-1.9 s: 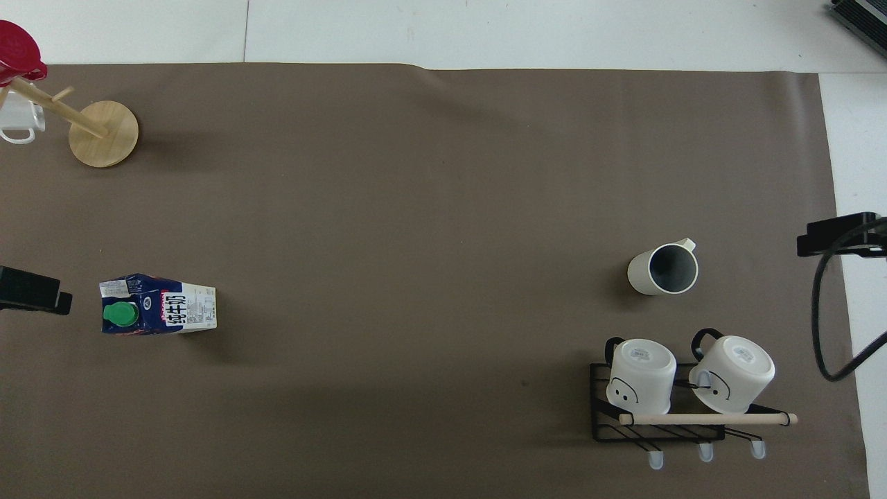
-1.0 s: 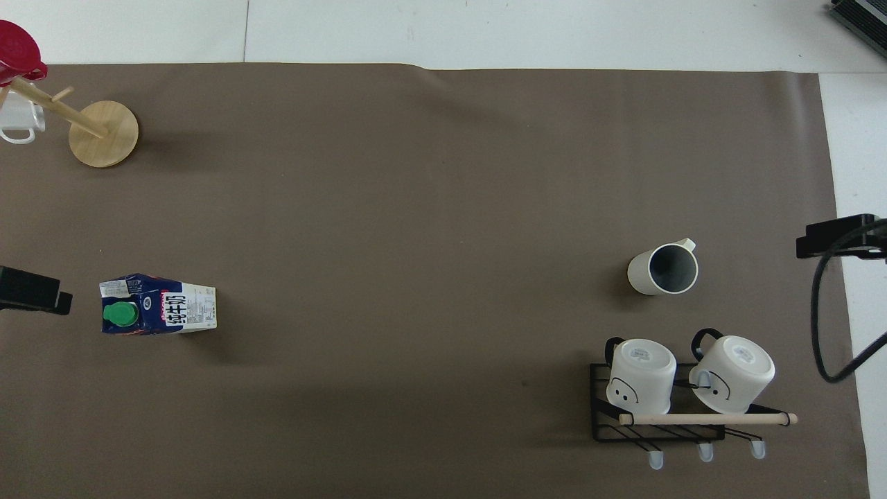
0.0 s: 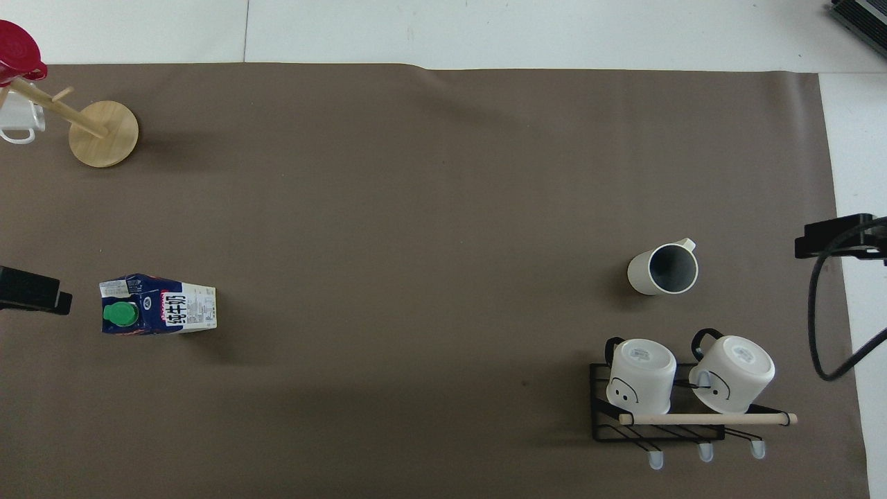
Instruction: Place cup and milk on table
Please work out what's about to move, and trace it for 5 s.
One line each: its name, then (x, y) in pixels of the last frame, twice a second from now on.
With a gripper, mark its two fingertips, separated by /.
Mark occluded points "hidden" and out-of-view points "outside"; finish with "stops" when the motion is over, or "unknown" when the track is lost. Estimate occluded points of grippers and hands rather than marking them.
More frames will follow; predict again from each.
white cup with dark interior: (663, 269) (663, 269) (663, 269) (663, 269) (663, 269) (663, 269) (659, 258) (652, 239) (633, 233) (570, 251) (500, 270)
left gripper: (72, 295)/(69, 313) (72, 295)/(69, 313) (72, 295)/(69, 313) (72, 295)/(69, 313) (72, 295)/(69, 313) (69, 289)/(66, 307) (68, 285)/(65, 303) (67, 282)/(64, 300) (66, 272)/(63, 290) (66, 258)/(64, 276) (75, 258)/(74, 276)
right gripper: (796, 238)/(796, 256) (767, 240)/(768, 258) (664, 231)/(667, 248) (632, 241)/(635, 258) (631, 249)/(633, 264) (633, 252)/(635, 266) (634, 246)/(634, 258) (630, 222)/(627, 234) (612, 207)/(606, 219) (546, 222)/(541, 234) (470, 247)/(463, 258)

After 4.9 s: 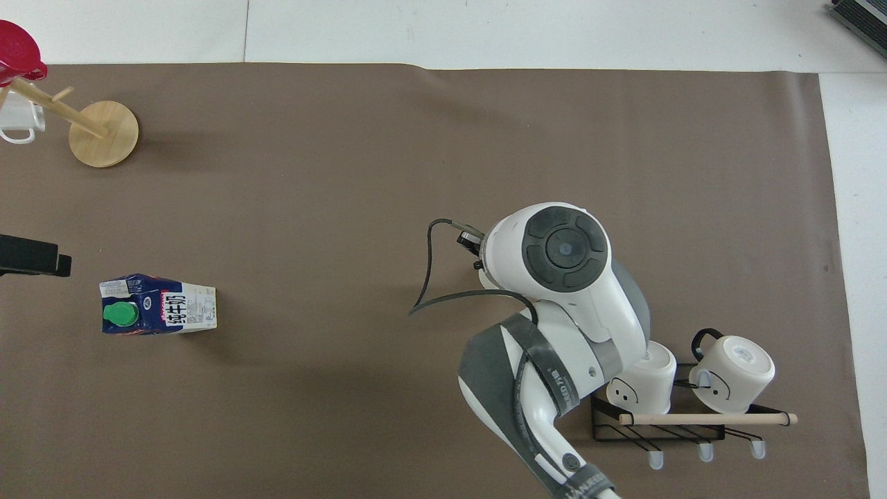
white cup with dark interior: (500, 270) hidden hidden hidden hidden (456, 290) stops
blue milk carton: (158, 305) (158, 305) (158, 305) (158, 305) (158, 305) (158, 305) (158, 305) (160, 302) (168, 299) (261, 294) (329, 296)
left gripper: (71, 256)/(69, 274) (95, 265)/(94, 283) (118, 267)/(116, 283) (138, 277)/(137, 294) (156, 285)/(156, 303) (168, 288)/(168, 306) (167, 291)/(167, 306) (157, 287)/(157, 302) (162, 283)/(162, 298) (267, 277)/(267, 293) (346, 279)/(346, 294)
right gripper: (478, 243)/(471, 254) (434, 268)/(427, 277) (432, 269)/(425, 279) (431, 266)/(422, 279) (430, 259)/(420, 273) (450, 234)/(440, 249) (532, 222)/(527, 240) (682, 244)/(680, 264) (744, 256)/(742, 276) (781, 245)/(780, 262) (822, 245)/(822, 262)

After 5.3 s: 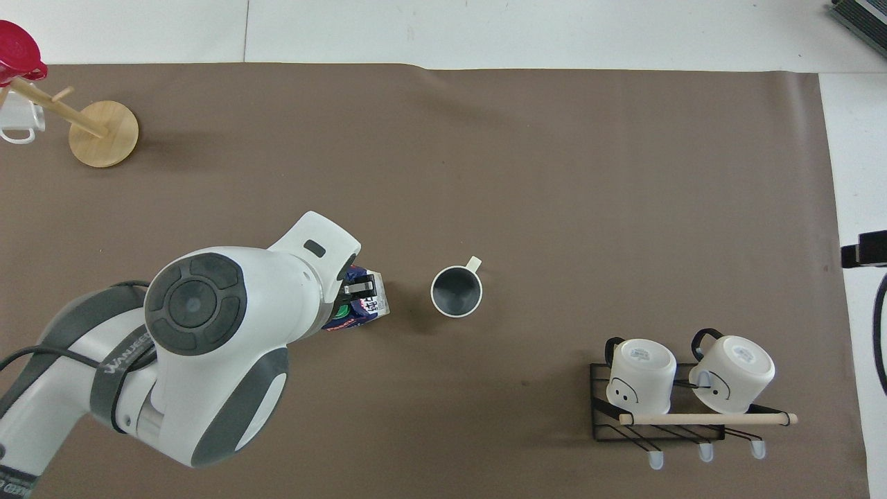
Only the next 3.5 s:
left gripper: (374, 281)/(374, 295) (393, 283)/(393, 296) (399, 274)/(401, 292) (339, 260)/(341, 282) (220, 245)/(220, 270) (173, 250)/(173, 273) (92, 263)/(91, 281) (87, 269)/(85, 287)
right gripper: (843, 248)/(843, 266) (808, 250)/(810, 268) (814, 254)/(815, 273) (814, 238)/(815, 256) stops

